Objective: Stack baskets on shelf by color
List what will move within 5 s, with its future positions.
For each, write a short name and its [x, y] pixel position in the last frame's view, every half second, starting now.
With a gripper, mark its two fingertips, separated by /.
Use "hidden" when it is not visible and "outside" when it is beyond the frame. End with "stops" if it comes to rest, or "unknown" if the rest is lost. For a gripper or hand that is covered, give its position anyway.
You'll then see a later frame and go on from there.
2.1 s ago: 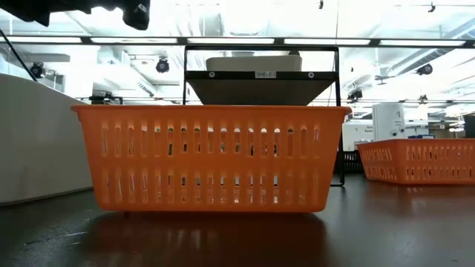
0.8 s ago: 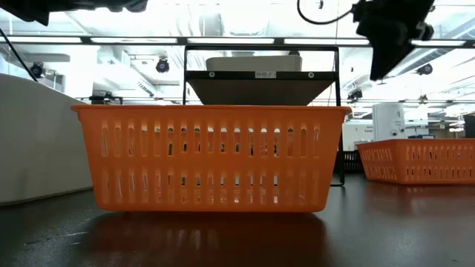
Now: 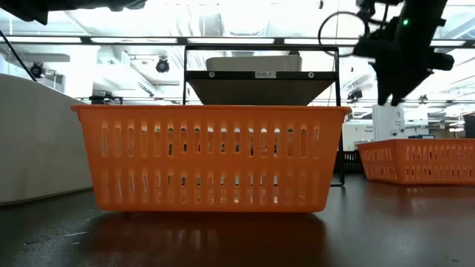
black slotted basket: hidden hidden hidden hidden hidden [389, 118] [385, 57] [363, 27] [332, 30] [301, 44] [276, 58]
left gripper: outside outside outside outside outside outside outside [169, 0]/[166, 0] [170, 0]/[167, 0] [174, 2]/[171, 1] [178, 7]/[176, 4]
right gripper: [381, 105]/[394, 106] [380, 113]/[393, 113] [376, 136]/[387, 133] [372, 151]/[382, 148] [372, 149]/[379, 147] [360, 117]/[364, 115] [360, 48]/[365, 46] outside [321, 2]/[327, 1] [289, 24]/[295, 23] [256, 42]/[262, 41]

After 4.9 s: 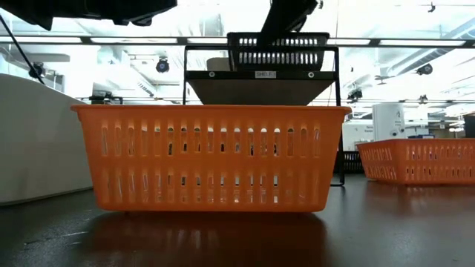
black slotted basket: [277, 57] [275, 60] [270, 62] [256, 63] [247, 63] stops
left gripper: [177, 4]/[174, 2] [180, 15]/[178, 11] [185, 23]/[182, 18] [190, 27]/[188, 22] [192, 52]/[190, 48] [197, 60]/[195, 55] [203, 61]/[200, 56] [159, 55]/[163, 30] [98, 76]/[111, 16] [83, 86]/[93, 53] [69, 96]/[74, 90]
right gripper: [258, 47]/[263, 45] [301, 38]/[306, 37] [319, 58]/[323, 57] [299, 71]/[303, 70] [310, 64]/[314, 64] [314, 57]/[318, 58] [315, 51]/[319, 52] [306, 44]/[309, 46] [309, 27]/[311, 30] stops

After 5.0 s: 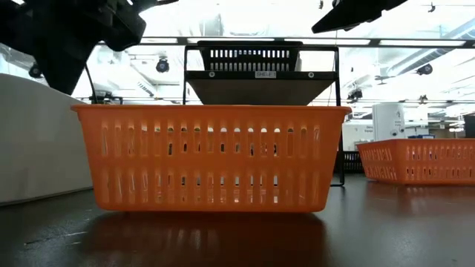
light grey plastic bin: [41, 139] [45, 133] [50, 126] [61, 113] [98, 73] [137, 33] [188, 2] [233, 12] [240, 27] [243, 36] [247, 44]
left gripper: [69, 96]/[74, 90] [80, 102]/[86, 96] [92, 107]/[97, 102] [104, 101]/[109, 97] [120, 52]/[123, 47] [132, 12]/[135, 7] outside outside [240, 19]/[240, 16] [239, 20]/[240, 16] [236, 17]/[237, 13]

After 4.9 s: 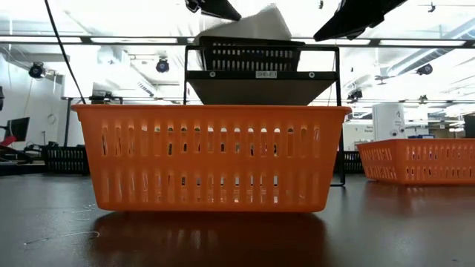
light grey plastic bin: [246, 42] [250, 50] [250, 50] [250, 51] [250, 52] [250, 52] [251, 50] [252, 43] [249, 32] [244, 17] [248, 23]
left gripper: [239, 21]/[240, 16] [224, 1]/[223, 0] outside outside [187, 46]/[185, 42] [198, 72]/[196, 68] [206, 77]/[204, 74] [207, 85]/[205, 81] [206, 92]/[205, 88] [206, 89]/[205, 85] [206, 86]/[204, 82]
right gripper: [313, 37]/[316, 41] [311, 34]/[314, 38] outside outside [251, 33]/[255, 33] [250, 36]/[255, 36] [249, 39]/[255, 38] [247, 32]/[252, 32] [245, 16]/[249, 17] [243, 2]/[246, 3] [248, 16]/[252, 19]

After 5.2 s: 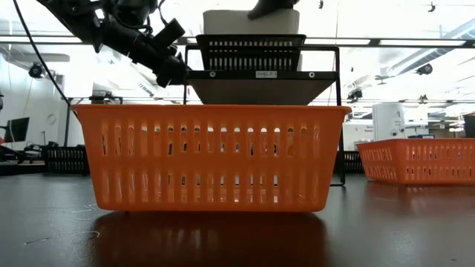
light grey plastic bin: [251, 35] [251, 47] [252, 57] stops
left gripper: [206, 85]/[204, 80] [206, 84]/[204, 79] [203, 81]/[202, 77] [195, 72]/[194, 68] [202, 68]/[200, 64] [206, 69]/[204, 65] [200, 73]/[197, 70] [174, 45]/[170, 35] [168, 26]/[164, 20] [162, 7]/[159, 6] outside
right gripper: [248, 16]/[252, 19] [250, 23]/[253, 26] [258, 28]/[261, 31] [293, 29]/[297, 31] [308, 51]/[312, 53] [305, 62]/[309, 63] [307, 50]/[312, 51] [336, 50]/[340, 51] [341, 79]/[345, 81] [345, 108]/[350, 110] [350, 135]/[357, 135]

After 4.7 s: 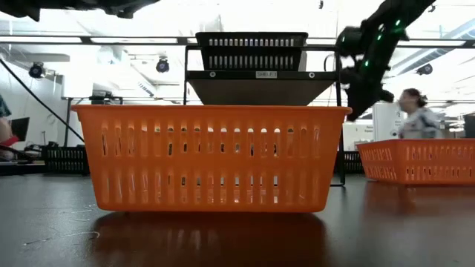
black slotted basket: [364, 162] [364, 162] [364, 162] [364, 162] [376, 132] [373, 81] [369, 31] [328, 14] [277, 6] [262, 15] [258, 23]
left gripper: [160, 0]/[157, 0] outside [160, 0]/[157, 0] [163, 0]/[160, 0] [165, 2]/[162, 0] [166, 4]/[163, 1] [167, 6]/[165, 2] [168, 13]/[166, 8] [170, 20]/[167, 16] [177, 45]/[175, 41] [186, 59]/[185, 55]
right gripper: [347, 120]/[353, 122] [352, 145]/[359, 144] [345, 146]/[351, 148] [348, 160]/[353, 160] [357, 131]/[361, 131] outside outside outside outside outside outside

